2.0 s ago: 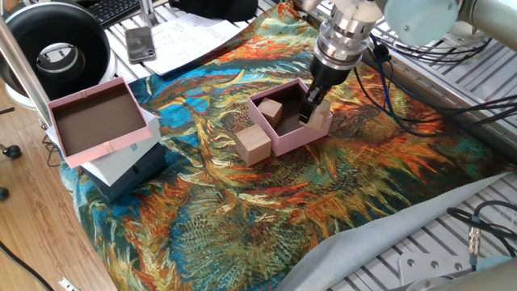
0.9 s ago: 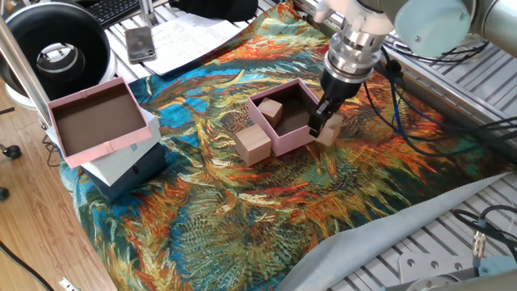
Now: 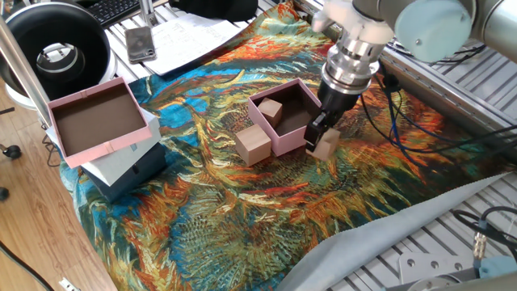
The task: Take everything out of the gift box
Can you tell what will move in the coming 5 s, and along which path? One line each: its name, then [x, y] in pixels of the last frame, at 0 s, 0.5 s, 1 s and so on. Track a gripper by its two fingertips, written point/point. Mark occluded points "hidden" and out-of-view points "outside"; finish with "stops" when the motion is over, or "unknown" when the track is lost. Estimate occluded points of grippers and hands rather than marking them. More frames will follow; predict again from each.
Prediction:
medium wooden cube: [323, 144] [322, 141] [322, 132] [317, 135] [312, 137] stops
pink gift box: [289, 116] [289, 116] [286, 114] [284, 112] [282, 110] stops
gripper: [312, 146]/[318, 140] [311, 145]/[317, 137] [311, 135]/[318, 122] [309, 133]/[316, 117] [305, 133]/[313, 116] [304, 127]/[313, 109] [302, 116]/[310, 95] [290, 114]/[298, 95] [281, 114]/[297, 95] [275, 114]/[288, 92] [270, 116]/[280, 92]

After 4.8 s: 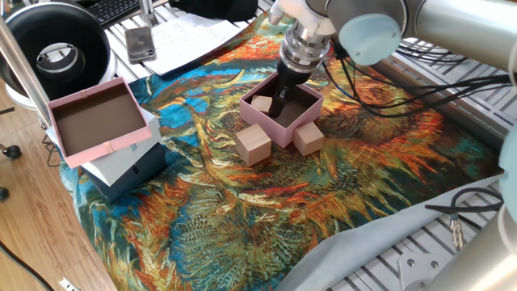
small wooden cube: [261, 108] [260, 109] [258, 109] [260, 111] [267, 114] [274, 118] [267, 123] [256, 127] [246, 129] stops
gripper: [272, 115]/[283, 92] [265, 118]/[275, 94] [256, 119]/[264, 100] [253, 118]/[258, 108] [264, 115]/[269, 107] [274, 117]/[280, 111] [268, 124]/[275, 120] [251, 126]/[255, 124] [241, 129]/[251, 124] [235, 131]/[260, 117] [239, 130]/[261, 117]

